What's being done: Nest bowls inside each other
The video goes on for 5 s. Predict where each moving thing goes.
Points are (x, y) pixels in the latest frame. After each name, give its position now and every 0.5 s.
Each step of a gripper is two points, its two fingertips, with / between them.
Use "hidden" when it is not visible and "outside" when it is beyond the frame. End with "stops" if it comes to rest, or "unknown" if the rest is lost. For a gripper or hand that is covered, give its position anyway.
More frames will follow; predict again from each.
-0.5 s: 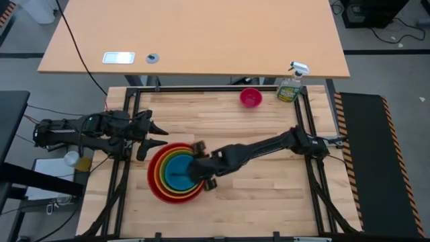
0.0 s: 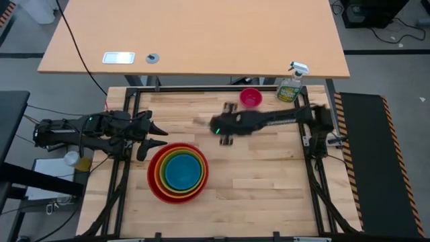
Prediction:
small pink bowl: (251, 98) (248, 101) (246, 103) (235, 114) (199, 151) (182, 169) stops
robot's left gripper: (168, 135)/(167, 143) (168, 133)/(167, 141) (167, 133)/(167, 141) (167, 134)/(167, 141) (167, 132)/(167, 139) (167, 131)/(167, 139) (165, 131)/(165, 139) (162, 133)/(162, 140) (158, 135)/(157, 143) (170, 146)/(168, 153) (168, 148)/(166, 155)
robot's right gripper: (220, 128)/(221, 121) (242, 105)/(245, 98) (246, 110)/(248, 105) (234, 123)/(234, 122) (198, 166)/(198, 165) (183, 177)/(183, 176) (185, 182)/(182, 174) (185, 182)/(183, 175) (196, 168)/(195, 161) (219, 142)/(220, 137) (249, 129)/(250, 124)

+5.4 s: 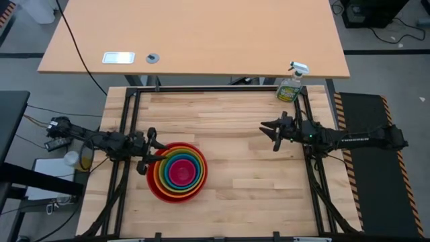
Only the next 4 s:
robot's right gripper: (259, 127)/(260, 123) (266, 125)/(268, 121) stops

